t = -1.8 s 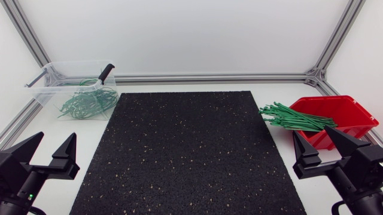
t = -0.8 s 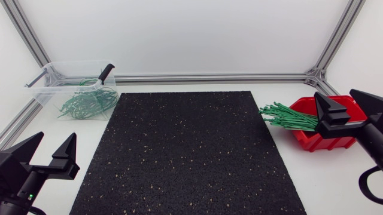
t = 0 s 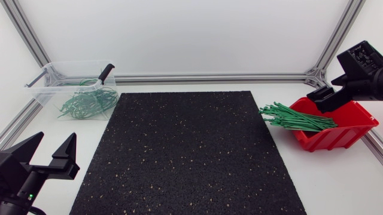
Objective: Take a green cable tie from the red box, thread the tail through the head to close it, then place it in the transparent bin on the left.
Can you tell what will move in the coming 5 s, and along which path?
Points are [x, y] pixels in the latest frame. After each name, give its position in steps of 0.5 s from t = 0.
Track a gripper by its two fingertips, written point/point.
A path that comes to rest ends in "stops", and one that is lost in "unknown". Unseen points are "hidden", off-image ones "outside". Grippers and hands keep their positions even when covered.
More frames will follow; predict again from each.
robot's right gripper: [304, 97]/[332, 83] [302, 120]/[313, 103] [302, 131]/[305, 117] [298, 140]/[298, 129] [294, 139]/[294, 130] [292, 136]/[292, 128] [292, 137]/[292, 132] [294, 139]/[293, 135] [295, 139]/[293, 134] [296, 137]/[295, 134] [295, 137]/[295, 137]

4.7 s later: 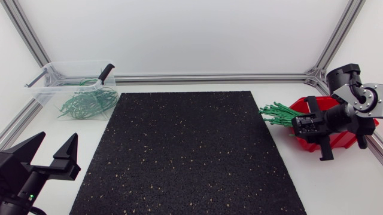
green cable tie: [314, 132] [315, 129] [331, 97] [295, 82] [259, 66] [199, 91] [168, 127] [172, 139] [184, 153] stops
robot's right gripper: [296, 137]/[295, 135] [296, 133]/[296, 133] [311, 86]/[311, 86] [314, 41]/[314, 41] [256, 14]/[256, 14] [200, 44]/[200, 44] [176, 85]/[176, 85] [188, 101]/[188, 101] [212, 113]/[214, 114] [202, 114]/[206, 112] [181, 143]/[184, 133]

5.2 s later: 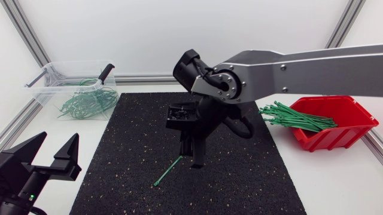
green cable tie: [184, 153] [184, 153] [184, 153] [184, 153] [184, 153] [184, 153] [184, 153] [184, 153] [190, 155] [201, 142] [209, 100]
robot's right gripper: [179, 157]/[180, 142] [172, 178]/[167, 159] [166, 187]/[157, 168] [160, 193]/[151, 178] [161, 191]/[153, 180] [159, 190]/[152, 181] [155, 190]/[151, 184] [156, 188]/[153, 184] [157, 186]/[156, 184] [166, 166]/[166, 165] [174, 103]/[173, 101]

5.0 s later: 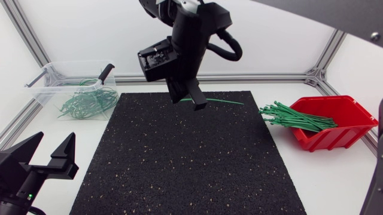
green cable tie: [209, 100] [206, 85] [199, 94] [192, 122] [181, 136] [176, 144] [170, 149] [163, 153] [164, 156] stops
robot's left gripper: [44, 133]/[78, 134] [48, 120]/[79, 124] [66, 116]/[94, 122] [92, 109]/[114, 121] [122, 117]/[135, 133] [140, 118]/[145, 140] [148, 120]/[146, 146] [145, 121]/[142, 140] [145, 127]/[143, 137] [146, 132]/[144, 140] [146, 137]/[144, 144]
robot's right gripper: [174, 103]/[173, 101] [175, 76]/[175, 74] [177, 79]/[177, 78] [166, 100]/[165, 99] [150, 112]/[150, 111] [146, 116]/[145, 115] [138, 130]/[137, 129] [134, 127]/[133, 125] [135, 127]/[134, 126] [138, 133]/[137, 132] [140, 136]/[138, 134]

